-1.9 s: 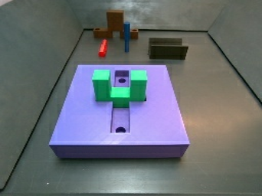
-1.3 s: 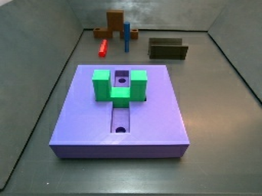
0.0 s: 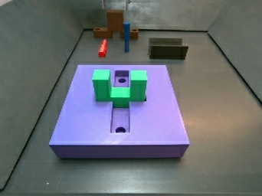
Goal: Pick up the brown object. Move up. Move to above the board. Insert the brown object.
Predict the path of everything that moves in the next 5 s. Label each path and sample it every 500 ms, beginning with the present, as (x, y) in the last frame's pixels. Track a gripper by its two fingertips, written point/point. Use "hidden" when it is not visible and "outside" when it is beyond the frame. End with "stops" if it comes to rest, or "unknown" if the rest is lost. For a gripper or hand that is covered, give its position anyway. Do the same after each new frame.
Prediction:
gripper: (126, 9)/(104, 7) (125, 13)/(104, 11) (125, 15)/(103, 13) (124, 21)/(103, 19) (124, 26)/(103, 24) (124, 26)/(103, 24) (124, 24)/(104, 21) (125, 22)/(105, 20) (125, 22)/(105, 20) (119, 21)/(110, 20) (118, 21)/(109, 20)

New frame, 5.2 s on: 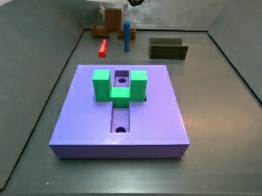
brown T-shaped block: (113, 24) (114, 19) (114, 14) hidden hidden hidden hidden hidden hidden (113, 7) (112, 18)
gripper: (118, 21)/(108, 20) (119, 20)/(110, 19) (119, 13)/(110, 13) outside outside outside outside outside outside outside outside

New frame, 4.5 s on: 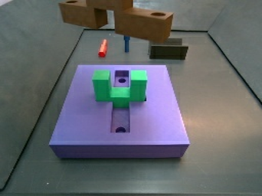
brown T-shaped block: (113, 7) (112, 18) (114, 29) (122, 43) (131, 56) (126, 60) (121, 62) (123, 65) (117, 61) stops
gripper: outside outside (113, 10)/(107, 1) (129, 39)/(126, 28) (135, 43)/(135, 32) (126, 48)/(127, 36) (124, 50)/(126, 39) (126, 52)/(127, 41) (117, 50)/(119, 39) (118, 49)/(120, 38) (118, 48)/(120, 38)

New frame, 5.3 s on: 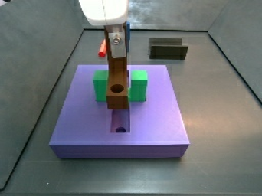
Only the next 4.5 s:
brown T-shaped block: (117, 62) (118, 73) (120, 79) (121, 85) (122, 88) (124, 88) (124, 89) (123, 92) (121, 96) (120, 99)
gripper: (119, 49)/(120, 39) (119, 60)/(119, 49) (119, 66)/(120, 55) (122, 74)/(122, 63) (123, 78)/(123, 67) (126, 78)/(125, 67) (125, 78)/(125, 67) (124, 78)/(125, 67) (123, 81)/(124, 70) (122, 88)/(123, 77)

